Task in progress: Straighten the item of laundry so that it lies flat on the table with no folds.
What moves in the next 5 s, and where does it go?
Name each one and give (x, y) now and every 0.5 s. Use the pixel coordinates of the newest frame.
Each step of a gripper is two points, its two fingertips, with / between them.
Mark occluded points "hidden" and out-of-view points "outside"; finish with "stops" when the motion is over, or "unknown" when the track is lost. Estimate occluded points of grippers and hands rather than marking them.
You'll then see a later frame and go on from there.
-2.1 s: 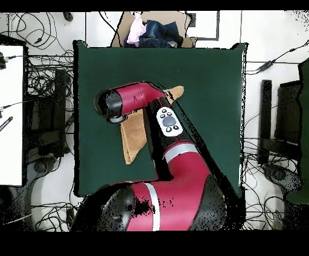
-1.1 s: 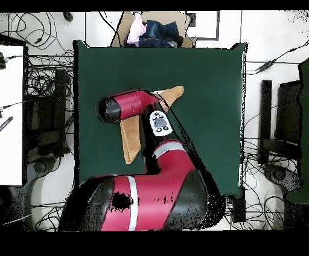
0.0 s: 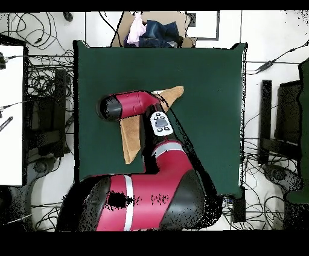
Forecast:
gripper: (110, 102)/(119, 101) (111, 102)/(119, 101) (112, 101)/(121, 101) (112, 101)/(121, 100) (120, 98)/(120, 98) (120, 96)/(120, 96) (119, 96)/(121, 96) (113, 97)/(121, 96) (114, 99)/(123, 98) (116, 100)/(125, 99) (116, 101)/(125, 100)

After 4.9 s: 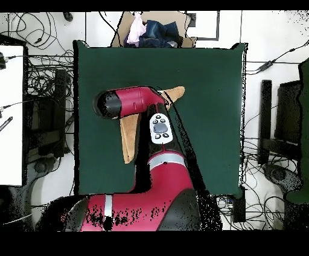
gripper: (116, 100)/(125, 99) (120, 106)/(129, 105) (121, 111)/(130, 110) (118, 113)/(126, 113) (113, 118)/(122, 118) (113, 118)/(122, 117) (113, 118)/(122, 117) (120, 116)/(120, 116) stops

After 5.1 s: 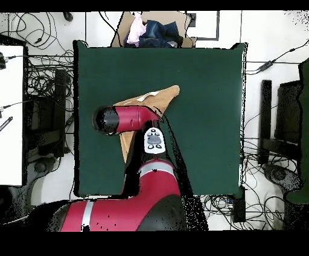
tan towel: (139, 119) (132, 121) (125, 125) (121, 128) (118, 131) (113, 128) (114, 128) (114, 129) (117, 134) (120, 142) (119, 146)
gripper: (118, 118)/(118, 118) (112, 121)/(113, 121) (107, 126)/(107, 126) (107, 130)/(107, 130) (104, 137)/(104, 137) (104, 143)/(104, 143) (106, 142)/(106, 142) (113, 143)/(113, 143) (125, 151)/(125, 151) (121, 164)/(122, 164) (112, 175)/(113, 175)

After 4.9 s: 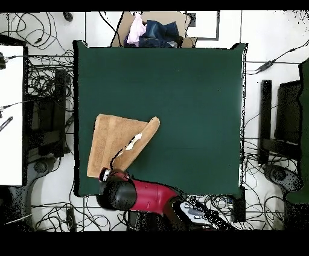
tan towel: (119, 143) (118, 156) (118, 168) (120, 171) stops
gripper: (113, 172)/(113, 172) (112, 192)/(112, 192) (116, 209)/(117, 209) (111, 218)/(120, 217) (105, 216)/(115, 215) (93, 203)/(103, 202) (87, 193)/(96, 193) (84, 178)/(94, 179) (85, 152)/(95, 154) (83, 134)/(93, 136) (93, 124)/(103, 127)

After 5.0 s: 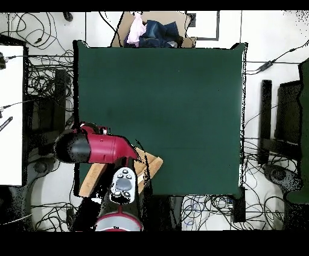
gripper: (93, 124)/(103, 127) (103, 125)/(113, 127) (103, 126)/(112, 128) (102, 132)/(110, 134) (99, 136)/(108, 138) (100, 136)/(108, 137) (100, 136)/(108, 137) (104, 135)/(104, 135) stops

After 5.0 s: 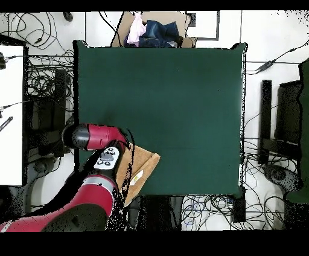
tan towel: (118, 170) (118, 170) (118, 170) (118, 170) (118, 168) (115, 160) (112, 152) (110, 145) (108, 143) stops
gripper: (104, 134)/(104, 134) (104, 134)/(104, 134) (104, 134)/(104, 134) (104, 134)/(104, 134) (103, 133)/(103, 133) (100, 128)/(100, 128) (95, 118)/(95, 118) (93, 111)/(93, 111) (90, 108)/(92, 108) (84, 102)/(93, 103) (85, 101)/(94, 103)

